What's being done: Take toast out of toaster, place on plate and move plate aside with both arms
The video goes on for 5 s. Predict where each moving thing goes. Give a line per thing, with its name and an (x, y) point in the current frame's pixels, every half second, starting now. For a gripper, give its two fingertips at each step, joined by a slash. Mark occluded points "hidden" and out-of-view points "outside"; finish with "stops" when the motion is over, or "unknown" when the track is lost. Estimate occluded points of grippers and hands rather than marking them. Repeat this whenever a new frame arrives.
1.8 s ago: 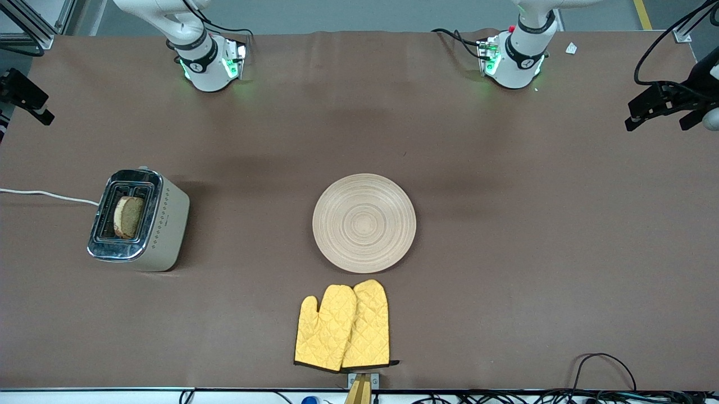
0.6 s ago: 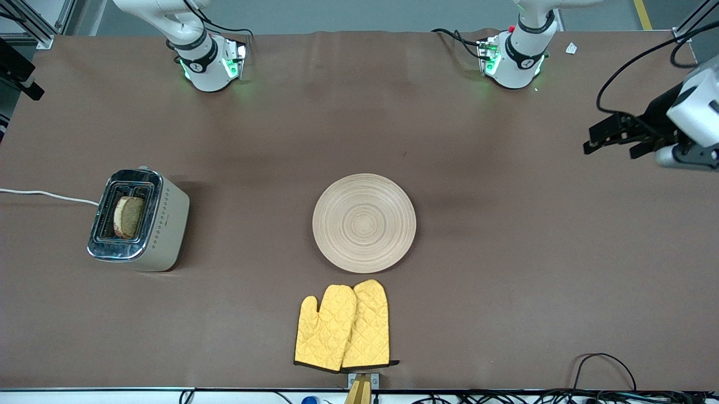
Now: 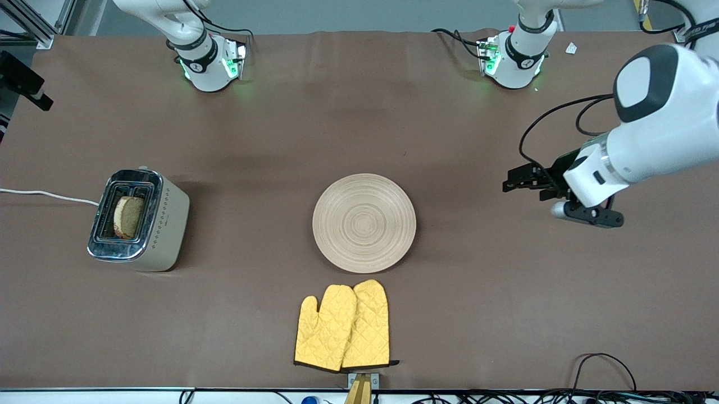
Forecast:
slice of toast: (128, 217) (128, 217) (128, 217) (128, 217) (128, 217) (128, 217) (128, 217) (129, 216) (148, 192) (234, 182) (318, 199)
robot's left gripper: (506, 187)/(540, 196) (492, 192)/(523, 200) (489, 194)/(519, 203) (494, 201)/(522, 209) (501, 206)/(528, 212) (503, 208)/(530, 214) (504, 209)/(531, 215) (511, 211)/(538, 217) (515, 212)/(541, 219) stops
robot's right gripper: outside/(48, 106) (2, 112)/(50, 117) (42, 142)/(84, 147) (52, 157)/(91, 162) (54, 165)/(93, 170) (79, 189)/(114, 194) (108, 204)/(137, 209) (122, 208)/(128, 209) (113, 178)/(117, 179) (241, 159)/(245, 160) (330, 180)/(333, 181)

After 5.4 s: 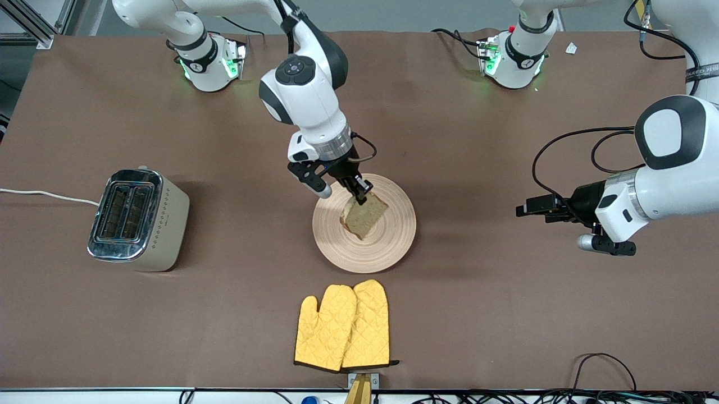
slice of toast: (364, 215) (360, 220) (357, 224) (353, 227) (347, 227) (342, 228) stops
robot's left gripper: (518, 212)/(545, 218) (518, 212)/(545, 218) (518, 212)/(545, 218) (518, 212)/(545, 218) (518, 211)/(545, 217) (509, 211)/(535, 217) (466, 204)/(485, 213) (444, 210)/(456, 218) (420, 219)/(431, 224) (410, 215)/(420, 219) (404, 216)/(414, 219)
robot's right gripper: (361, 202)/(364, 203) (369, 207)/(371, 208) (350, 209)/(352, 210) (330, 215)/(332, 216) (302, 200)/(322, 205) (226, 178)/(260, 191) (84, 174)/(128, 182) outside/(46, 133) outside/(55, 132) (2, 133)/(59, 132) (3, 130)/(61, 129)

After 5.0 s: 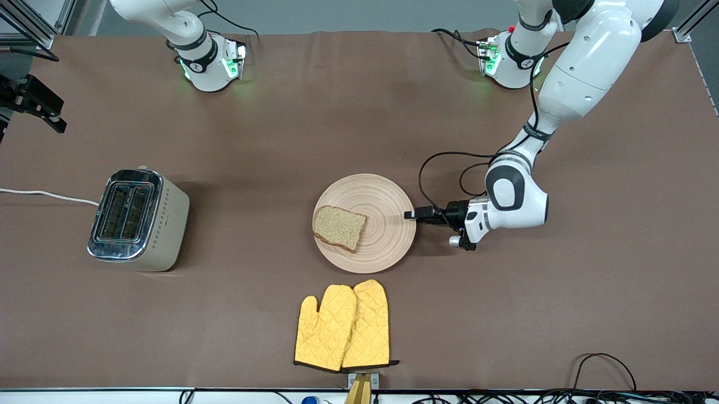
slice of toast: (339, 228) (341, 234) (343, 240) (375, 253) (434, 259) (499, 254) (516, 258) stops
round wooden plate: (364, 222) (366, 227) (368, 232) (403, 243) (465, 248) (528, 244) (542, 247) stops
robot's left gripper: (404, 216)/(414, 219) (404, 218)/(409, 220) (407, 221)/(408, 222) (430, 237)/(431, 238) (518, 236)/(519, 237) (578, 229)/(578, 230) (584, 233)/(584, 233) (586, 234)/(588, 236) (633, 230)/(649, 235) (629, 188)/(667, 191) (619, 159)/(668, 161)
robot's right gripper: (3, 130)/(61, 129) outside/(39, 130) outside/(43, 135) outside/(47, 135) outside/(49, 135) (0, 134)/(51, 135) stops

